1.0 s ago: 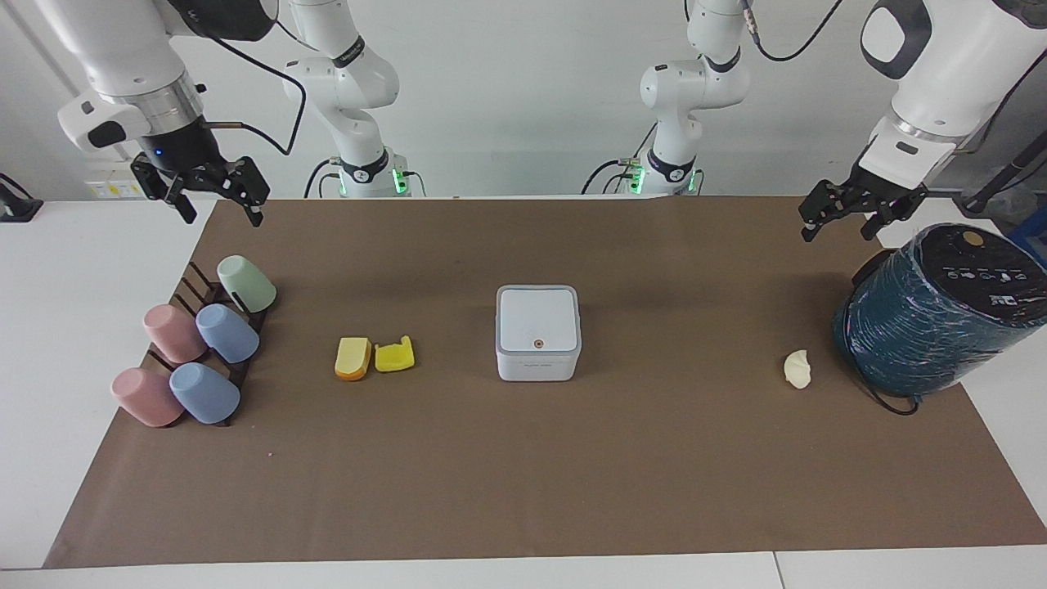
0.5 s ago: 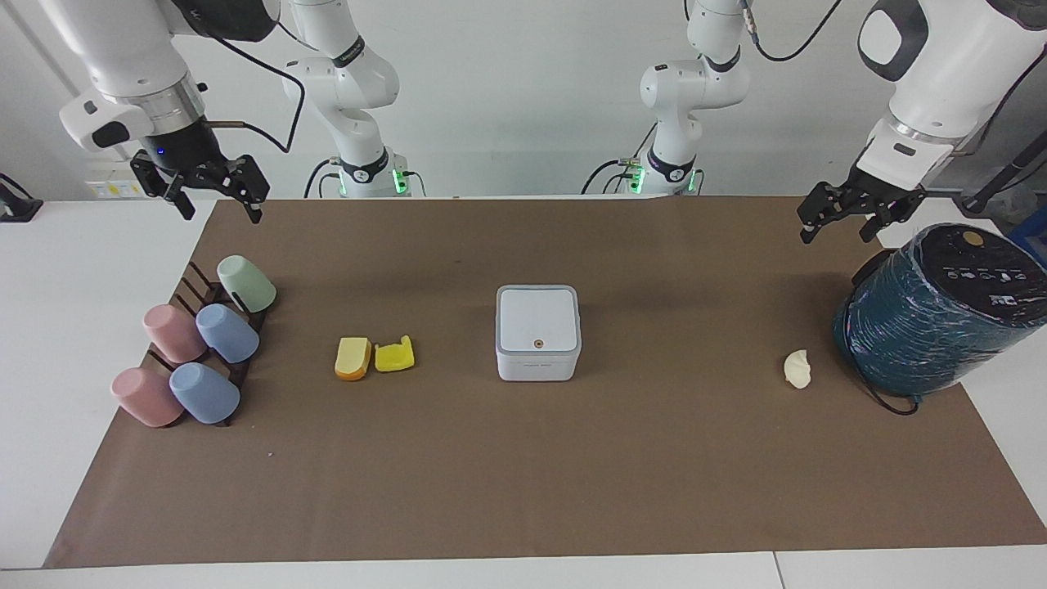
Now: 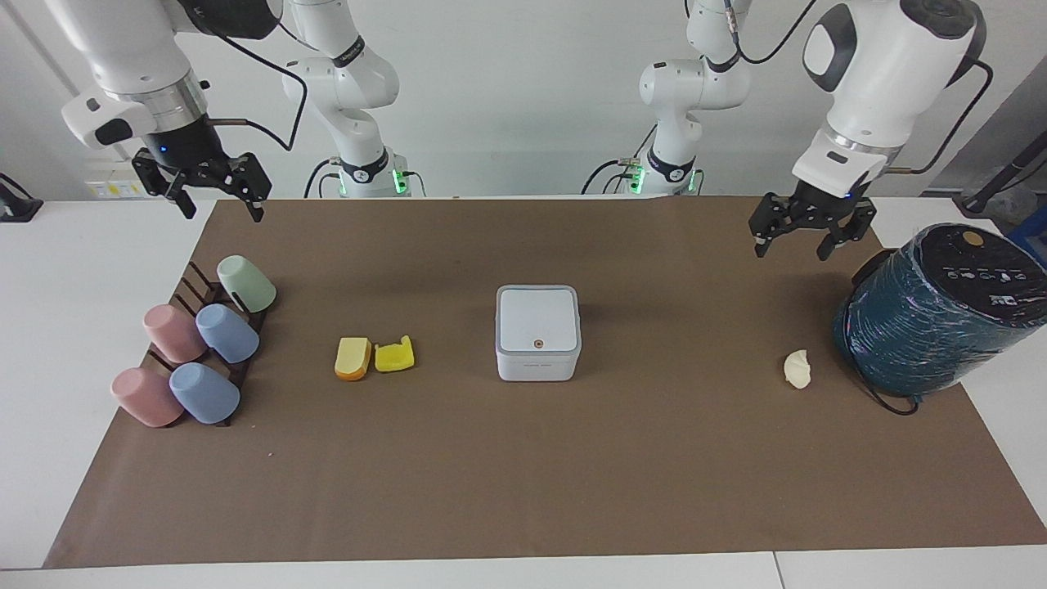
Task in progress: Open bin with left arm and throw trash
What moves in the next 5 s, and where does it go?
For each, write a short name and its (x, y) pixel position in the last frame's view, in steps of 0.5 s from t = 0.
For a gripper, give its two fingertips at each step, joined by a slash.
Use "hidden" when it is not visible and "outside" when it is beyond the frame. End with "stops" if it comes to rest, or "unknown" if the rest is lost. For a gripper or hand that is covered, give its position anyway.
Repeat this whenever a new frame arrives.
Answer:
bread slice with orange crust: (352, 357) (352, 357) (352, 357) (352, 357) (352, 357) (351, 359) (341, 354) (372, 334) (488, 319) (523, 325) (526, 328)
robot's left gripper: (754, 256)/(812, 259) (624, 289)/(674, 294) (579, 321)/(582, 322) (552, 334)/(553, 334) (542, 337)/(543, 337) (585, 277)/(586, 277) (661, 294)/(672, 295) (727, 331)/(777, 333) (773, 343)/(823, 344) (775, 363)/(820, 365) (796, 366)/(805, 367)
robot's right gripper: (193, 215)/(255, 218) (199, 248)/(260, 250) (253, 336)/(308, 333) (316, 379)/(363, 375) (328, 374)/(373, 369) (340, 372)/(362, 369) (335, 362)/(340, 361) (358, 341)/(362, 341) (487, 326)/(491, 326) (522, 331)/(528, 331) (506, 328)/(544, 331)

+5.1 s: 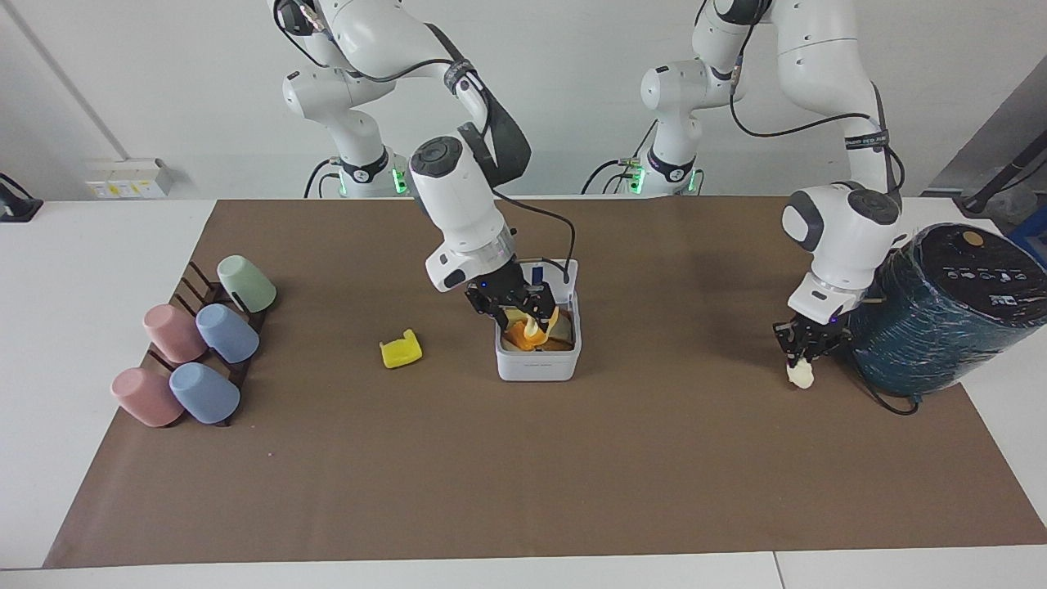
yellow plastic piece: (401, 350) (401, 350) (401, 350) (401, 350) (401, 350) (399, 350) (408, 342) (487, 320) (530, 318) (524, 330) (520, 329)
cream-colored lump: (800, 371) (775, 355) (676, 347) (584, 326) (574, 323) (553, 332) stops
robot's left gripper: (795, 362)/(802, 363) (762, 349)/(766, 349) (667, 341)/(671, 341) (570, 317)/(574, 317) (539, 310)/(579, 313) (551, 308)/(598, 309) (657, 296)/(706, 294) (746, 279)/(797, 279) (784, 268)/(840, 266) (803, 251)/(858, 247) (801, 249)/(855, 244)
robot's right gripper: (502, 326)/(547, 329) (493, 328)/(539, 331) (374, 351)/(426, 349) (353, 362)/(400, 354) (373, 366)/(417, 354) (393, 367)/(408, 363) (400, 356)/(401, 356) (496, 333)/(498, 333) (521, 328)/(539, 328) (512, 322)/(556, 321) (452, 310)/(502, 307)

